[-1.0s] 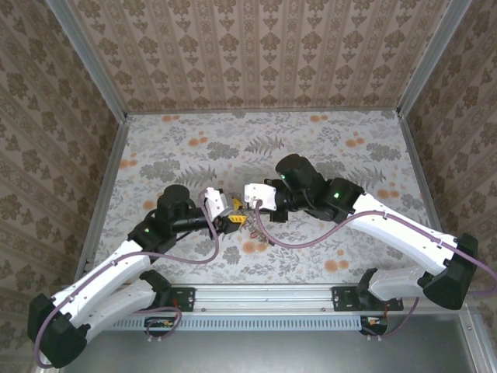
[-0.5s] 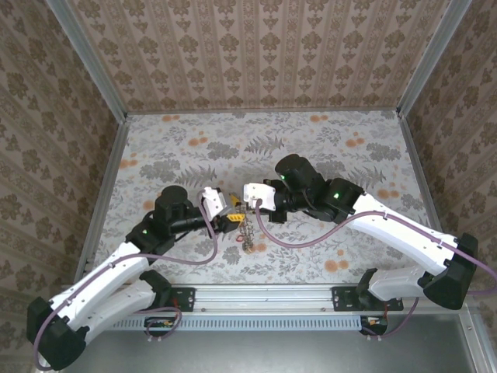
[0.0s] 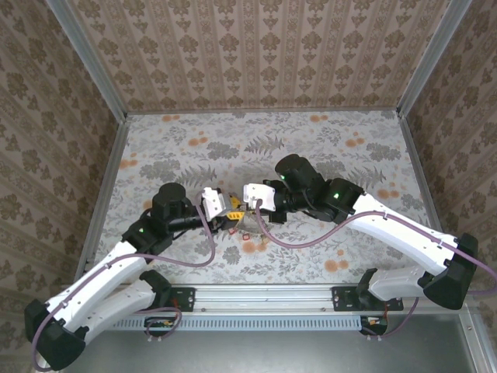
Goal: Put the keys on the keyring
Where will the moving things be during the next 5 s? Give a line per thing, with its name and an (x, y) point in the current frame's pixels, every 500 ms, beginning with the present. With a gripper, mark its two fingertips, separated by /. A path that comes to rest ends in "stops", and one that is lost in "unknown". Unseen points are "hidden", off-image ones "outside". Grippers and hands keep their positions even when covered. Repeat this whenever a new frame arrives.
large metal keyring with tagged keys: (249, 220) (247, 224) (244, 228) (241, 232) (245, 232) (244, 229) (249, 223) (236, 211) (216, 208) (238, 210) (258, 212)
robot's left gripper: (242, 206)/(244, 214) (240, 209)/(240, 209) (236, 213)/(236, 213) (238, 218)/(238, 218) (241, 221)/(241, 221) (240, 218)/(240, 218) (237, 210)/(238, 221) (181, 184)/(205, 202) (149, 198)/(177, 193) (157, 209)/(182, 202) (142, 210)/(169, 200)
robot's right gripper: (249, 207)/(249, 207) (249, 207)/(249, 207) (255, 211)/(255, 210) (254, 215)/(254, 215) (250, 216)/(250, 216) (253, 212)/(253, 212) (257, 200)/(257, 200) (238, 196)/(238, 195) (222, 189)/(222, 188) (277, 209)/(277, 209) (302, 220)/(303, 216)

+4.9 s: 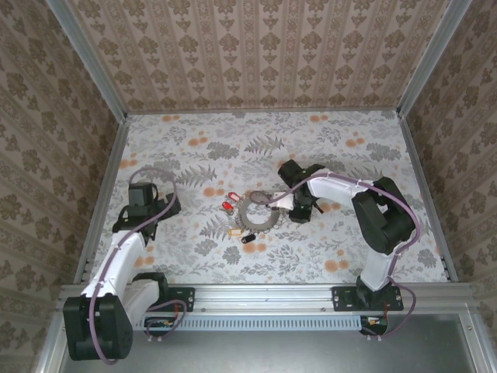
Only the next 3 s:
robot's left gripper: (145, 210)/(171, 201) (137, 191)/(166, 185) (121, 154)/(157, 159) (146, 189)/(175, 191) (154, 182)/(181, 183) (152, 173)/(178, 175) (152, 174)/(179, 175)
robot's right gripper: (297, 219)/(298, 215) (312, 189)/(319, 176) (330, 151)/(366, 131) (330, 175)/(361, 170) (331, 183)/(359, 181) (332, 170)/(358, 169) (331, 172)/(358, 171)

